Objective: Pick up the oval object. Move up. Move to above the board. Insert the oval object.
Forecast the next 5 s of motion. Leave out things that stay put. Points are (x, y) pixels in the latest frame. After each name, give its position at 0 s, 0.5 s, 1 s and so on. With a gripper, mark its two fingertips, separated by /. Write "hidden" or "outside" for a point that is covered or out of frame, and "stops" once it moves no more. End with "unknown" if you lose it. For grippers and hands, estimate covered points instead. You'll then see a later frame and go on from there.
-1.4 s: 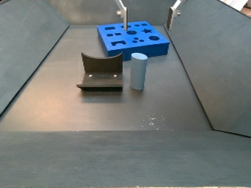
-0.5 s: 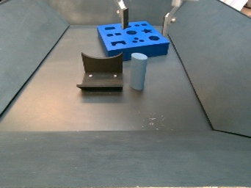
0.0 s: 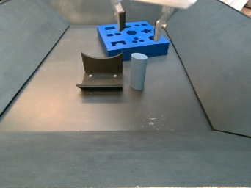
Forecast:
light blue oval peg: (138, 71) (138, 71) (138, 71) (137, 71) (136, 71) (134, 71) (134, 60) (129, 38) (122, 14) (118, 2) hidden
gripper: (123, 30)/(154, 39) (117, 48)/(144, 58) (120, 58)/(146, 69) (131, 68)/(142, 73) (128, 68)/(139, 73) (129, 68)/(140, 73) (129, 57)/(141, 62) (124, 39)/(136, 43) (116, 12)/(130, 16) outside outside

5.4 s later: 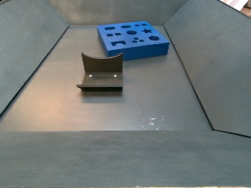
light blue oval peg: hidden hidden hidden hidden hidden (124, 2) (125, 2) (125, 5) (126, 10) (126, 14) (126, 16)
gripper: outside outside outside outside outside outside outside outside (121, 8)/(130, 7) (122, 13)/(131, 13) (122, 13)/(131, 13)

